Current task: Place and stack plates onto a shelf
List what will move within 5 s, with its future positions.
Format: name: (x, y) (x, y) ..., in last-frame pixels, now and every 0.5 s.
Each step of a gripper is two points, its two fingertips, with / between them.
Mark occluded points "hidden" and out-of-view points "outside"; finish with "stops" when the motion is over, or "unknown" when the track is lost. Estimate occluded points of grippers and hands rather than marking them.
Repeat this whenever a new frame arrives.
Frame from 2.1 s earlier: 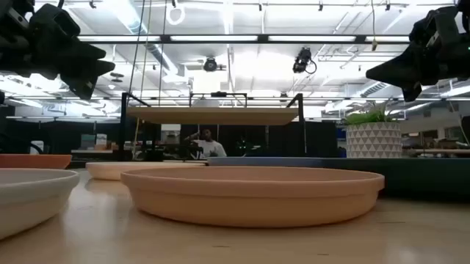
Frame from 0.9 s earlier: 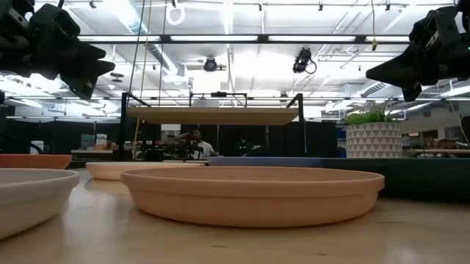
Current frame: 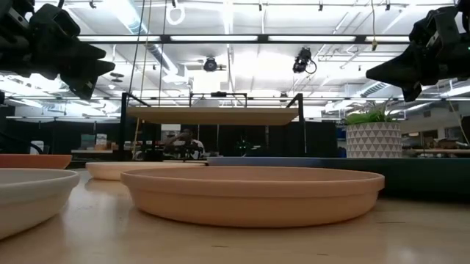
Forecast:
blue plate: (266, 165) (266, 165) (266, 165) (266, 165) (266, 165) (266, 165) (266, 165) (266, 165) (266, 165) (265, 159) (264, 150)
robot's left gripper: (113, 66)/(105, 56) (113, 66)/(105, 56) (113, 66)/(105, 56) (116, 50)/(106, 42) (120, 41)/(114, 32) (119, 26)/(112, 16) (139, 26)/(133, 16) (144, 37)/(139, 29) stops
robot's right gripper: (365, 76)/(365, 77) (365, 76)/(365, 77) (365, 76)/(365, 77) (364, 68)/(364, 69) (364, 57)/(364, 57) (345, 80)/(345, 81) (311, 103)/(310, 103) (299, 139)/(293, 138) (303, 163)/(296, 159) (300, 171)/(299, 170) (299, 161)/(298, 160)

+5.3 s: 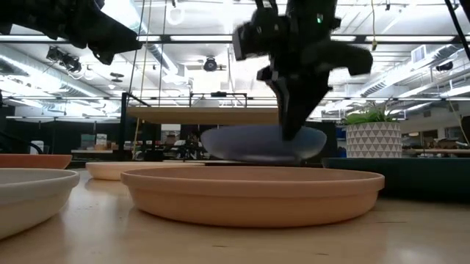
blue plate: (264, 144) (245, 100) (225, 67) (219, 37) (248, 82) (253, 98) (251, 100) (250, 102) stops
robot's left gripper: (142, 46)/(137, 38) (133, 80)/(129, 74) (131, 99)/(127, 92) (129, 105)/(124, 99) (130, 102)/(126, 95) (129, 104)/(125, 97) (131, 100)/(126, 93) (110, 43)/(94, 29) (116, 48)/(101, 35) (124, 43)/(113, 31) (126, 65)/(115, 55)
robot's right gripper: (288, 136)/(288, 136) (275, 84)/(274, 84) (262, 50)/(262, 51) (254, 33)/(254, 33) (259, 78)/(259, 78) (259, 90)/(259, 90) (263, 83)/(262, 82) (251, 66)/(251, 65) (247, 107)/(246, 105) (282, 121)/(282, 119) (349, 127)/(346, 126)

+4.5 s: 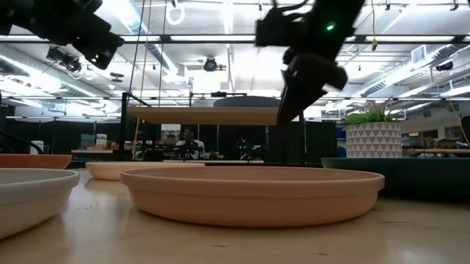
magenta plate: hidden hidden hidden hidden hidden (370, 125) (352, 95) (316, 81) (278, 91) (248, 98) (249, 99)
robot's left gripper: (123, 43)/(112, 31) (125, 65)/(114, 55) (131, 70)/(121, 62) (129, 73)/(119, 66) (128, 74)/(118, 67) (128, 74)/(118, 67) (129, 73)/(118, 67) (129, 73)/(119, 66) (132, 74)/(123, 68) (131, 75)/(122, 69) (136, 66)/(128, 58)
robot's right gripper: (282, 123)/(281, 120) (346, 126)/(342, 125) (355, 144)/(359, 142) (368, 166)/(371, 162) (368, 169)/(368, 168) (361, 135)/(361, 134) (358, 79)/(358, 79) (293, 48)/(293, 48) (260, 64)/(260, 64) (262, 94)/(261, 93) (255, 60)/(255, 57)

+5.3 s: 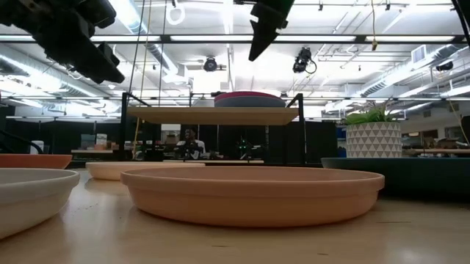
light peach saucer: (145, 171) (145, 171) (145, 171) (149, 159) (162, 123) (185, 51) (180, 75) (177, 99) (181, 103) stops
robot's left gripper: (122, 81)/(112, 72) (136, 123)/(127, 122) (145, 160)/(140, 163) (141, 173)/(138, 176) (146, 98)/(146, 98) (184, 30)/(184, 29) (179, 70)/(180, 70) (186, 97)/(186, 97) (189, 101)/(189, 101) (186, 97)/(187, 96) (172, 81)/(170, 73)
robot's right gripper: (252, 61)/(253, 60) (238, 81)/(240, 78) (239, 102)/(243, 97) (244, 110)/(249, 104) (263, 118)/(268, 112) (279, 115)/(283, 109) (283, 111)/(287, 105) stops

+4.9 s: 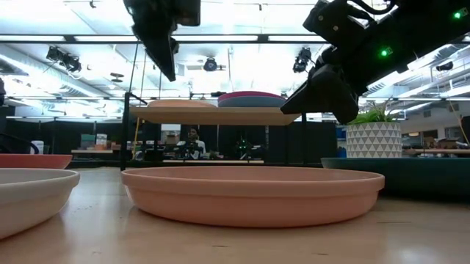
terracotta saucer: (253, 195) (253, 195) (253, 195) (253, 195) (255, 194) (254, 194) (224, 95) (198, 66) (174, 83) (177, 98) (181, 99)
robot's left gripper: (172, 81)/(170, 74) (162, 121)/(167, 108) (189, 96)/(171, 80) (159, 151)/(121, 147) (161, 187)/(126, 195) (155, 200)/(121, 209) (135, 130)/(134, 130) (191, 5)/(191, 5) (174, 71)/(174, 71) (179, 100)/(179, 100) (185, 95)/(184, 95)
robot's right gripper: (282, 111)/(287, 104) (282, 106)/(286, 100) (282, 106)/(286, 99) (283, 108)/(288, 101) (286, 107)/(290, 101) (303, 77)/(304, 71) (314, 68)/(315, 62) (314, 68)/(315, 62) (313, 68)/(315, 63) stops

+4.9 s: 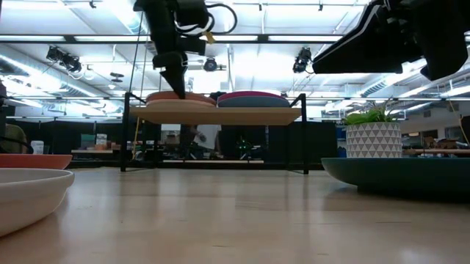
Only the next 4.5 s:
red-orange plate: (21, 165) (21, 165) (21, 165) (21, 165) (27, 164) (37, 163) (47, 161) (108, 125) (202, 67) (244, 71)
robot's left gripper: (184, 98)/(183, 98) (196, 67)/(195, 64) (142, 93)/(126, 82) (70, 153)/(52, 149) (31, 142)/(25, 144) (21, 155)/(15, 158) (11, 172)/(9, 173) (96, 43)/(96, 43) (211, 30)/(211, 30) (237, 63)/(237, 63)
robot's right gripper: (313, 70)/(314, 65) (314, 73)/(315, 68) (314, 80)/(315, 74) (305, 87)/(307, 81) stops

